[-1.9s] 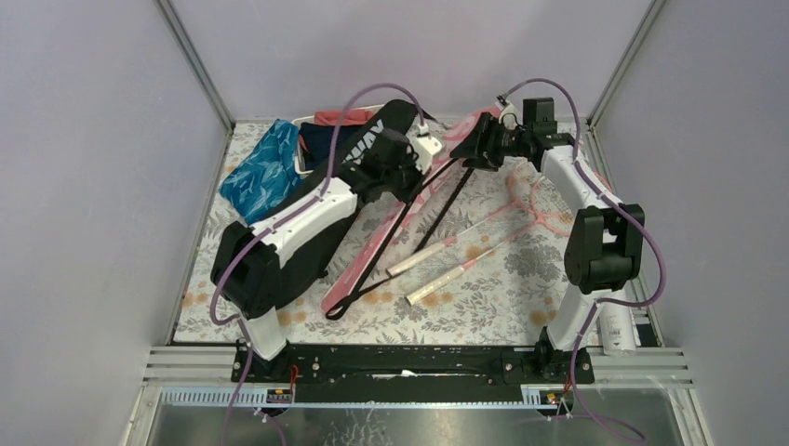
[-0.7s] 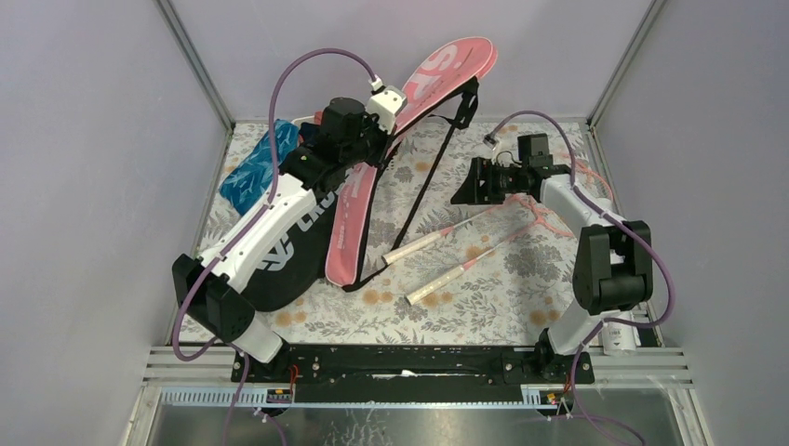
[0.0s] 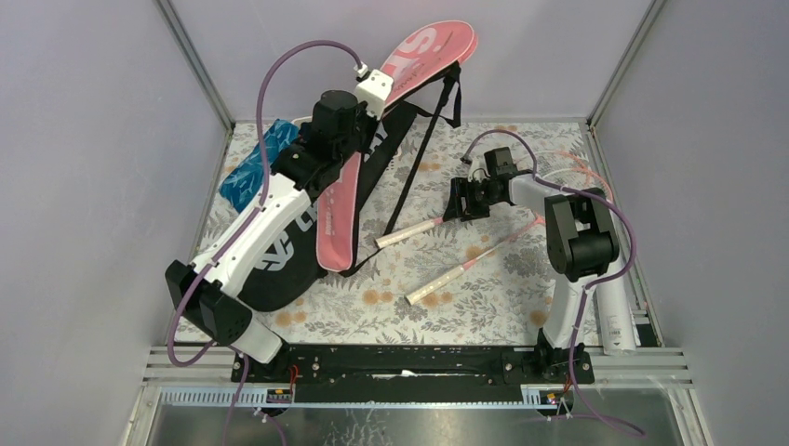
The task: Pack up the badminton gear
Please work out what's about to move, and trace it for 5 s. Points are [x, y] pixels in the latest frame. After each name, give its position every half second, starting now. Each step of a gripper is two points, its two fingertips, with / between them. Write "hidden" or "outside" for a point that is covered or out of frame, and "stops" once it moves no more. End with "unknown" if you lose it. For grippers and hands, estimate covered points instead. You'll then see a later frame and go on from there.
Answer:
pink racket bag: [382, 136] [375, 122] [371, 114] [373, 118] [363, 135] [353, 152] [329, 145] [351, 155] [387, 169] [401, 170] [396, 160]
pink and white badminton racket: [483, 206] [483, 204] [482, 202] [481, 201] [482, 206] [483, 212] [488, 221] stops
robot's left gripper: [369, 122]/[369, 122] [366, 106]/[366, 106] [347, 91]/[347, 91] [358, 105]/[358, 105] [356, 134]/[356, 134] [334, 128]/[334, 128] [326, 115]/[326, 115] [342, 112]/[342, 112] [377, 130]/[377, 130] [395, 133]/[395, 133] [387, 126]/[387, 126]
robot's right gripper: [444, 219]/[460, 219] [449, 220]/[461, 219] [447, 220]/[462, 219] [436, 208]/[454, 203] [412, 219]/[429, 212] [419, 241]/[430, 235] [426, 255]/[434, 248] [418, 246]/[432, 237] [402, 235]/[411, 223] [397, 279]/[399, 259] [390, 301]/[388, 287]

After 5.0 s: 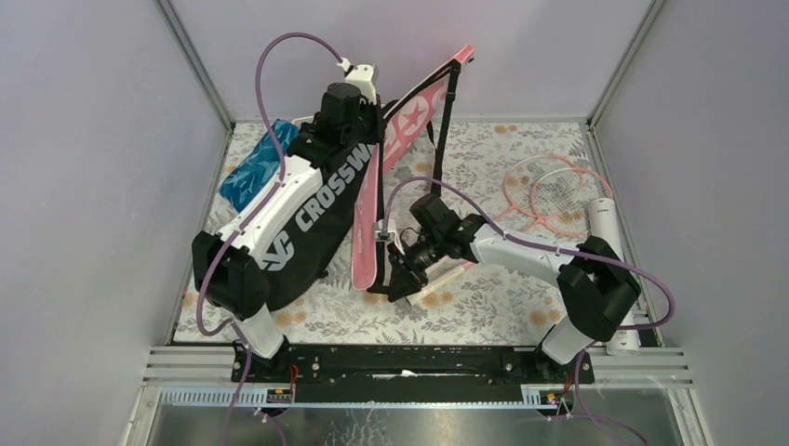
pink racket bag: [396, 159] [387, 137] [380, 137] [376, 134] [375, 144] [374, 154] [377, 173] [379, 181] [380, 182] [390, 200] [400, 217]
robot's left gripper: [383, 122]/[383, 122] [359, 99]/[359, 99] [353, 96]/[353, 96] [352, 93]/[352, 93] [356, 106]/[356, 106] [362, 112]/[362, 112] [372, 133]/[372, 133] [384, 152]/[384, 152] [372, 141]/[372, 141] [379, 166]/[379, 166] [403, 184]/[403, 184]
robot's right gripper: [389, 299]/[388, 296] [389, 293]/[389, 293] [390, 287]/[391, 286] [392, 294]/[397, 269] [391, 281]/[396, 250] [396, 266]/[404, 236] [423, 195]/[448, 177] [434, 161]/[462, 149] [463, 173]/[476, 169] [437, 188]/[461, 176] [422, 191]/[435, 183]

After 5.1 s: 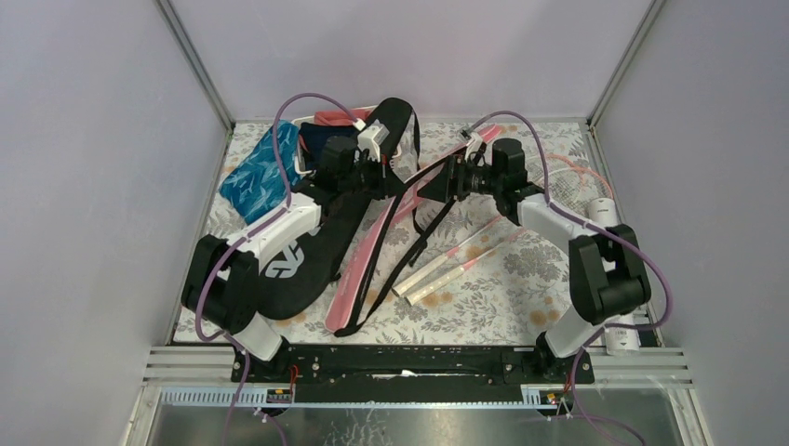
robot's left gripper: [408, 187]/[408, 187] [414, 195]/[414, 195] [414, 198]/[415, 198] [414, 199]/[414, 199] [415, 200]/[416, 201] [416, 202]/[416, 202] [415, 202]/[415, 202] [417, 202]/[417, 202] [412, 197]/[412, 197] stops
robot's right gripper: [418, 193]/[429, 189] [414, 194]/[425, 193] [415, 196]/[424, 196] [415, 196]/[425, 197] [415, 198]/[426, 199] [417, 198]/[426, 199] [420, 194]/[424, 194] [422, 193]/[422, 193] [433, 202]/[433, 202] [440, 206]/[452, 205] [438, 192]/[447, 189]

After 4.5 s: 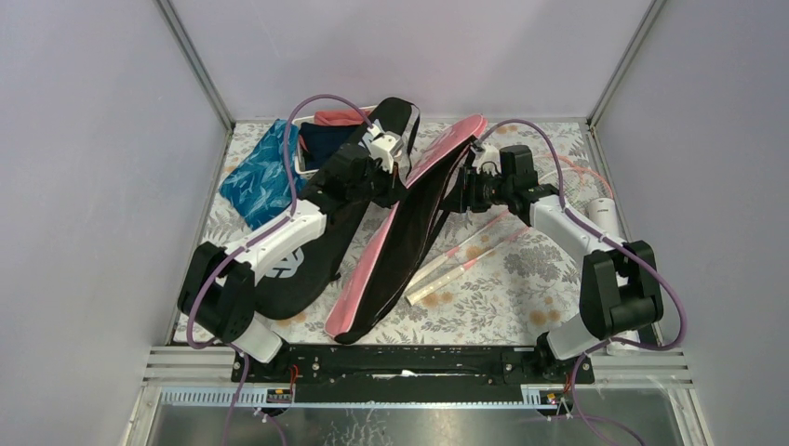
robot's left gripper: [410, 192]/[410, 192] [410, 194]/[410, 194] [412, 195]/[412, 195] [415, 205]/[415, 205] [421, 207]/[427, 212] [418, 202]/[428, 212] [415, 195]/[415, 195] [406, 177]/[406, 177] [405, 185]/[405, 185] stops
robot's right gripper: [440, 206]/[452, 205] [437, 191]/[446, 189] [424, 198]/[439, 197] [418, 184]/[436, 188] [427, 182]/[427, 182] [428, 182]/[428, 182] [432, 182]/[450, 185] [489, 206]/[516, 208] [518, 224]/[539, 234] [518, 218]/[533, 227] [523, 218]/[528, 221]

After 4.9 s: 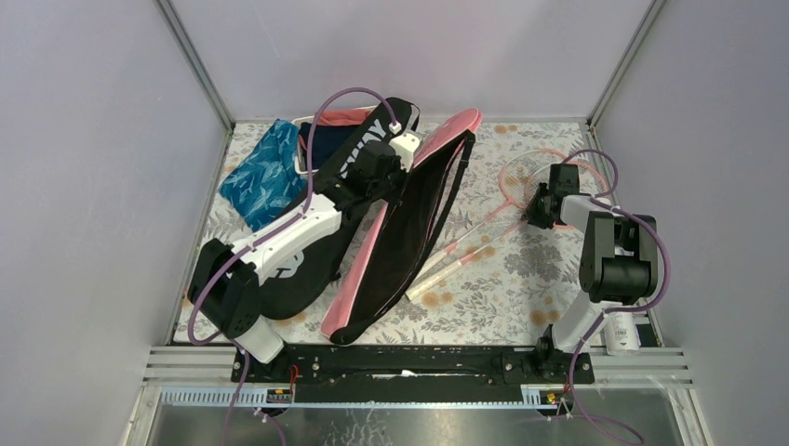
pink racket bag: [401, 223] [399, 221] [398, 213] [391, 205] [392, 157] [364, 173] [363, 183] [363, 181] [331, 163] [328, 163] [330, 170]
pink badminton racket: [513, 229] [517, 230] [518, 219] [517, 205] [517, 188] [489, 190] [451, 203] [441, 208] [444, 194] [441, 210] [440, 226]
robot's left gripper: [405, 184]/[405, 184] [401, 182]/[401, 182] [397, 173]/[397, 173] [387, 162]/[387, 162] [381, 114]/[381, 114] [350, 134]/[350, 134] [358, 148]/[358, 148] [354, 146]/[354, 146] [313, 127]/[313, 127] [311, 134]/[311, 134] [327, 143]/[327, 143]
robot's right gripper: [523, 218]/[528, 221] [525, 218]/[528, 220] [526, 199]/[527, 200] [522, 186]/[524, 187] [519, 171]/[521, 171] [486, 179]/[487, 179] [434, 198]/[435, 197] [433, 199]/[435, 198] [438, 185]/[439, 184] [434, 200]/[435, 199] [428, 223]/[429, 222]

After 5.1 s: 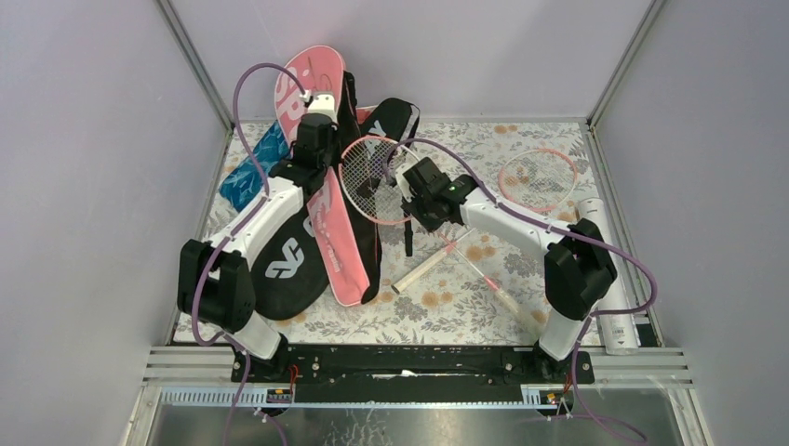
pink racket bag: [330, 171] [354, 188] [378, 195] [399, 198] [407, 207] [409, 209] [410, 212] [411, 208] [410, 208] [404, 203] [399, 201]
pink badminton racket: [440, 229] [430, 227] [423, 221] [418, 216] [424, 218] [423, 219] [426, 222] [427, 222] [425, 221] [418, 216] [411, 211]
robot's left gripper: [333, 145]/[333, 145] [363, 166]/[363, 166] [388, 181]/[388, 181] [410, 185]/[410, 185] [423, 197]/[423, 197] [425, 197]/[425, 197] [429, 198]/[429, 198] [427, 192]/[427, 192] [426, 192]/[426, 192] [420, 196]/[420, 196] [418, 190]/[418, 190]
robot's right gripper: [428, 223]/[429, 221] [416, 216]/[417, 215] [408, 189]/[409, 188] [412, 180]/[413, 180] [422, 184]/[423, 185] [421, 184]/[428, 190] [432, 206]/[447, 209] [427, 255]/[442, 254] [419, 269]/[430, 268] [414, 261]/[414, 261] [401, 251]/[402, 251]

